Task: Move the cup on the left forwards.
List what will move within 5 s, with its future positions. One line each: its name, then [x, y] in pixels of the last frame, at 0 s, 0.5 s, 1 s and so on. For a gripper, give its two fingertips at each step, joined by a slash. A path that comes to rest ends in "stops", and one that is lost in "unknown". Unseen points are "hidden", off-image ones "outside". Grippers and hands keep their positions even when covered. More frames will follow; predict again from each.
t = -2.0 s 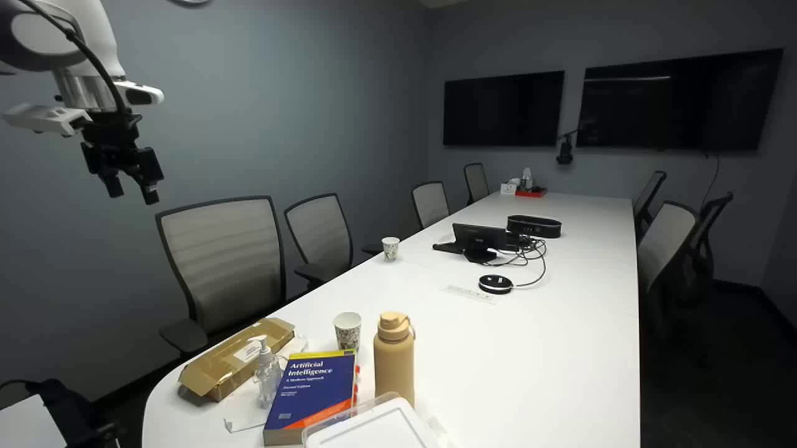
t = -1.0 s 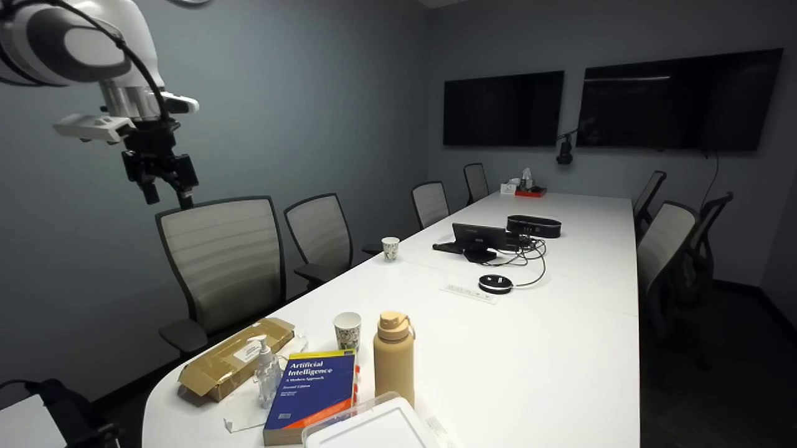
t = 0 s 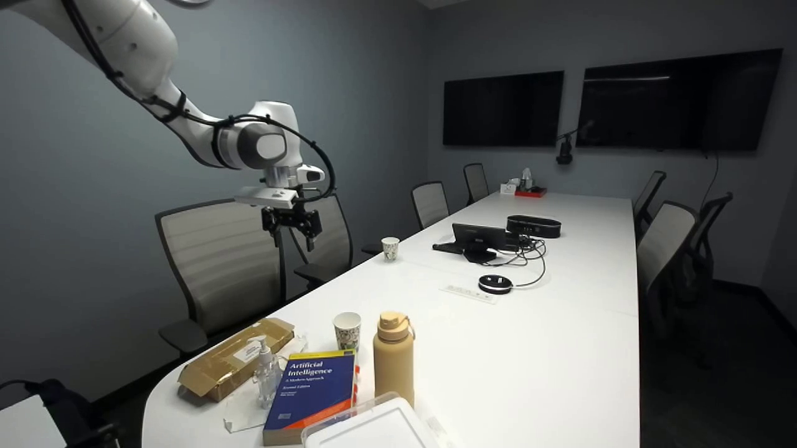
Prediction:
patterned paper cup: [347, 332] [347, 332] [347, 332] [347, 332] [347, 332] [347, 332] [347, 332] [344, 332] [341, 332] [339, 331] [340, 316]
gripper: [310, 249]/[280, 245] [334, 264]/[305, 260] [346, 286]/[317, 282] [344, 306]/[316, 300] [345, 317]/[318, 311] [346, 320]/[319, 313] [338, 324]/[311, 318] [334, 331]/[308, 325] [327, 333]/[317, 330] [328, 326]/[327, 326] [331, 307]/[330, 307]

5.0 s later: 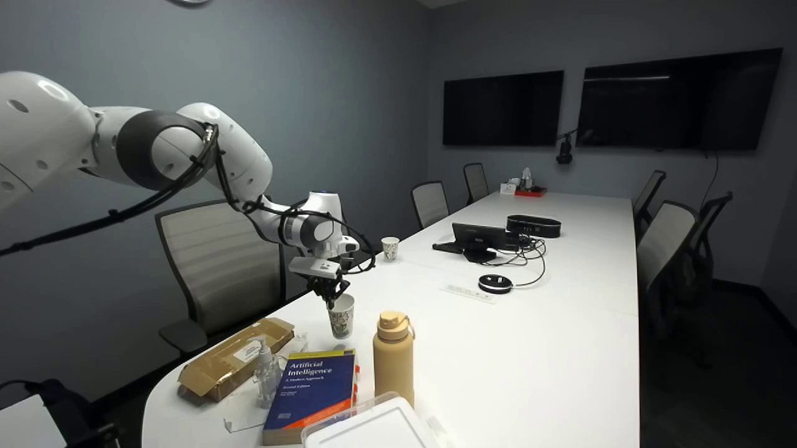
patterned paper cup: [340, 316] [320, 286] [282, 289] [260, 335] [255, 378] [255, 404] [251, 431] [255, 441] [257, 446] stops
gripper: [331, 307]/[330, 307] [313, 272]/[312, 272] [279, 274]/[278, 273] [257, 318]/[257, 318] [255, 362]/[255, 361] [256, 378]/[256, 377] [250, 409]/[251, 408] [253, 422]/[254, 421] [260, 430]/[261, 422] [264, 425]/[270, 397] [259, 365]/[263, 340]

